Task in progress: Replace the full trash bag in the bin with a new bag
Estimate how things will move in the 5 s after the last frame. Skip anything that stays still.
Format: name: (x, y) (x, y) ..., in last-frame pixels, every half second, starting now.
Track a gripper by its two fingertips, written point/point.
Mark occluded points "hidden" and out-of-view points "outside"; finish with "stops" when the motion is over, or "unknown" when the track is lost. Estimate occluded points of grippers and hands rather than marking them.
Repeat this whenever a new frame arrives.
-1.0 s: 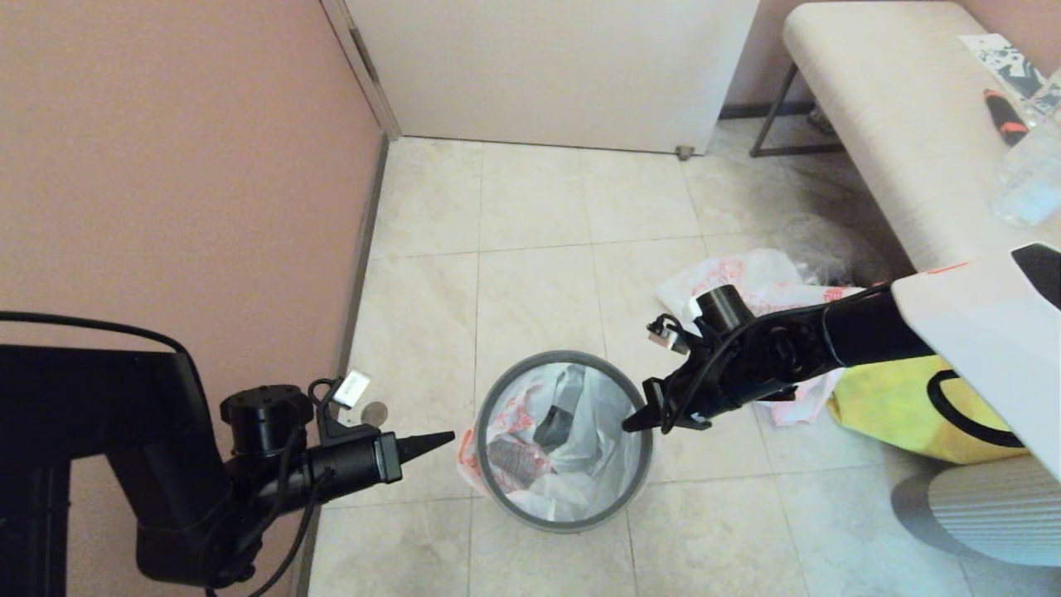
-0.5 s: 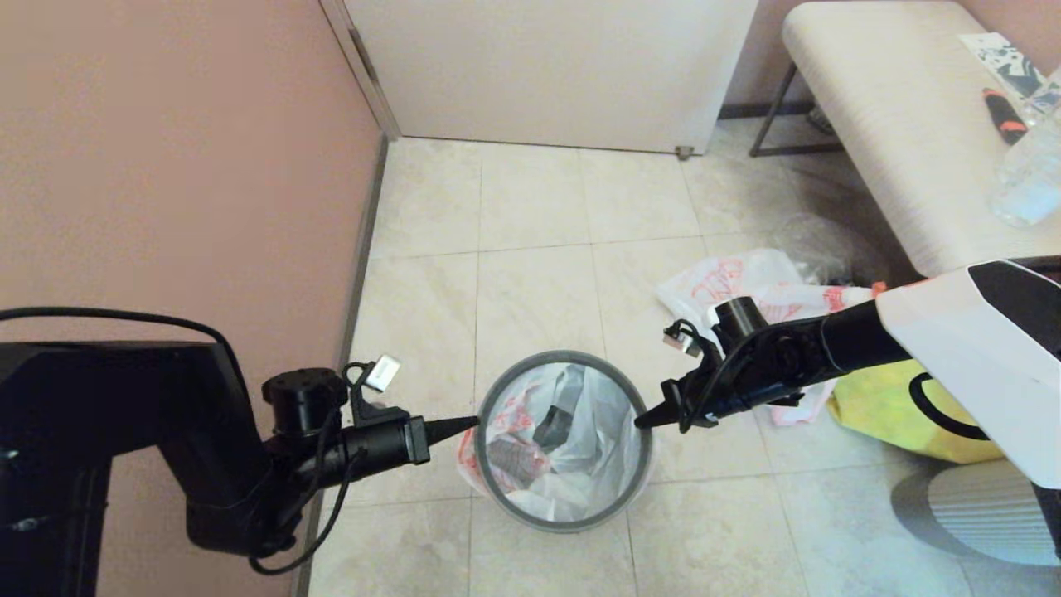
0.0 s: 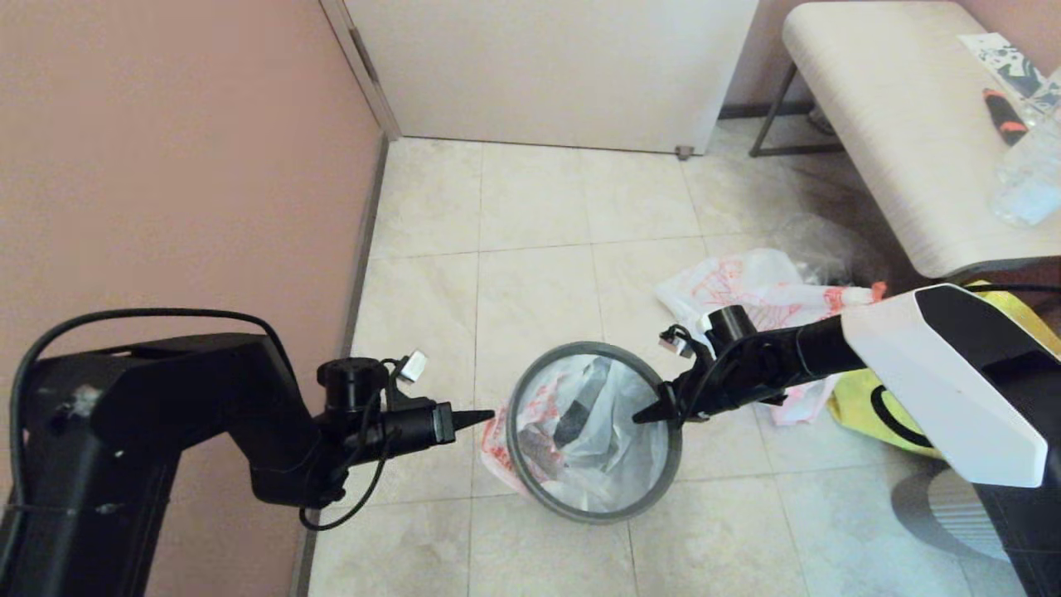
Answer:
gray trash bin: (589, 434) (578, 438) (567, 441) stops
gray bin rim ring: (594, 431) (580, 434) (567, 438) stops
white bag with red print: (585, 434) (574, 438) (562, 441) stops
robot's left gripper: (491, 414)/(492, 414) (484, 414)/(484, 414) (461, 398)/(462, 397) (501, 398)/(502, 398) (508, 413)/(508, 413) (506, 417)/(507, 417) (493, 394)/(494, 394) (348, 344)/(350, 344) outside outside outside
robot's right gripper: (639, 417)/(640, 417) (624, 423)/(625, 422) (624, 422)/(625, 422) (640, 421)/(640, 421) (638, 428)/(638, 428) (631, 437)/(631, 437) (656, 430)/(657, 430) (816, 432)/(817, 432) (1034, 477)/(1036, 477) outside outside

